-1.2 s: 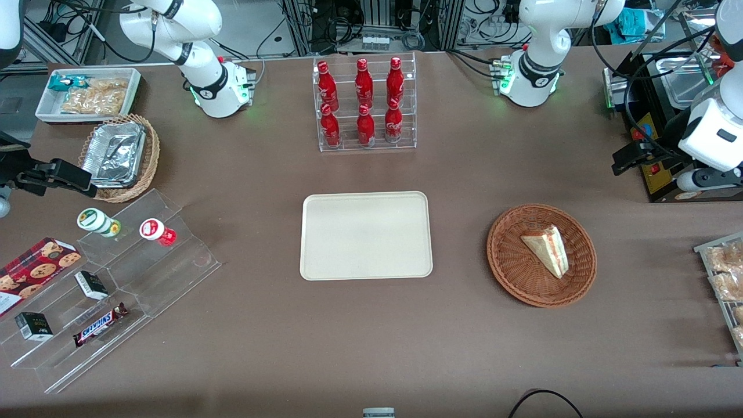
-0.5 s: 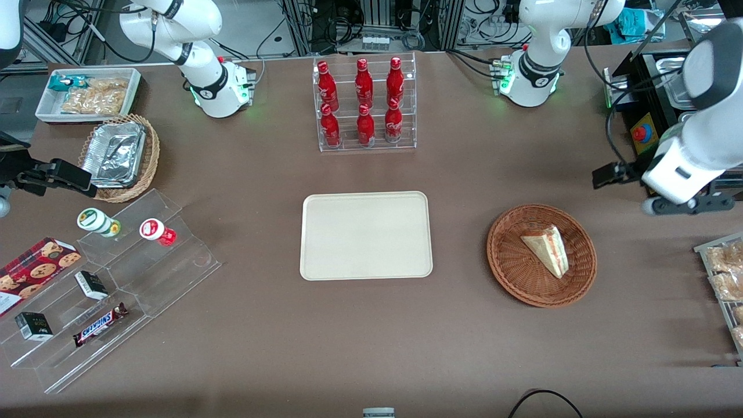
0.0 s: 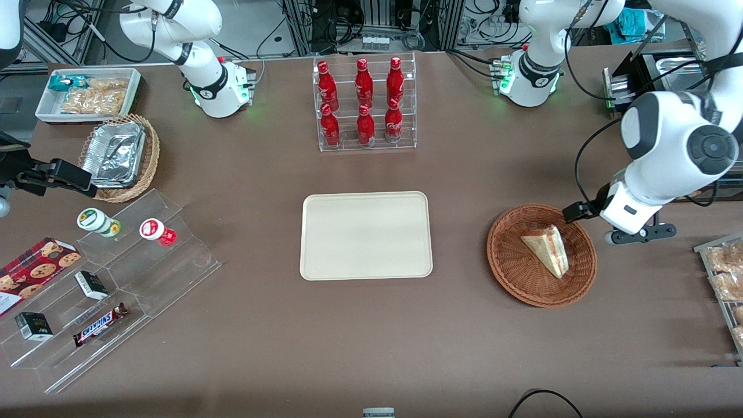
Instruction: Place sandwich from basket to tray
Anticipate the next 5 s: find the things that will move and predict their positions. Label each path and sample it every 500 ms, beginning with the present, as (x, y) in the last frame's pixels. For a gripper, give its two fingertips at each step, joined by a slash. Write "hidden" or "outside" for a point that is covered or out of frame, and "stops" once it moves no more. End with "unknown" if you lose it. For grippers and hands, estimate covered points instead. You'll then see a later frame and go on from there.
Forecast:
triangular sandwich: (547, 250) (547, 250) (547, 250) (547, 250) (529, 245) (476, 244) (421, 245) (397, 240) (373, 235) (366, 233) (366, 233)
gripper: (568, 220)/(603, 215) (555, 242)/(578, 221) (544, 251)/(563, 229) (543, 244)/(551, 236) (535, 234)/(539, 232) (477, 231)/(482, 230) (408, 229)/(413, 228) (371, 217)/(376, 217) (365, 220)/(369, 219) (351, 223)/(375, 219) (378, 223)/(411, 212)

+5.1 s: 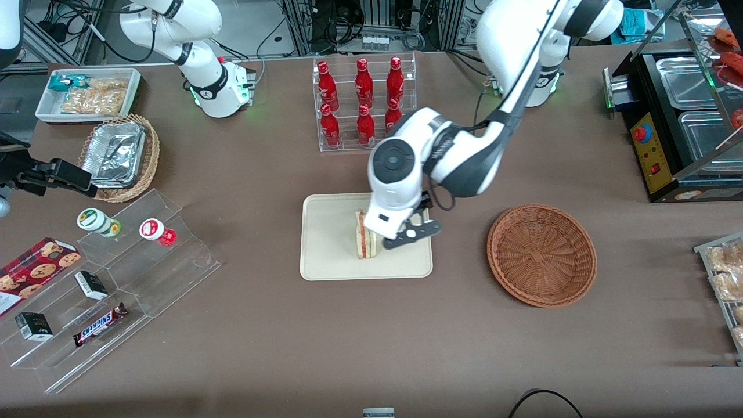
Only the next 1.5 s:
gripper: (385, 225)/(419, 213) (449, 226)/(484, 214) (503, 208)/(540, 200) (553, 174)/(595, 172)

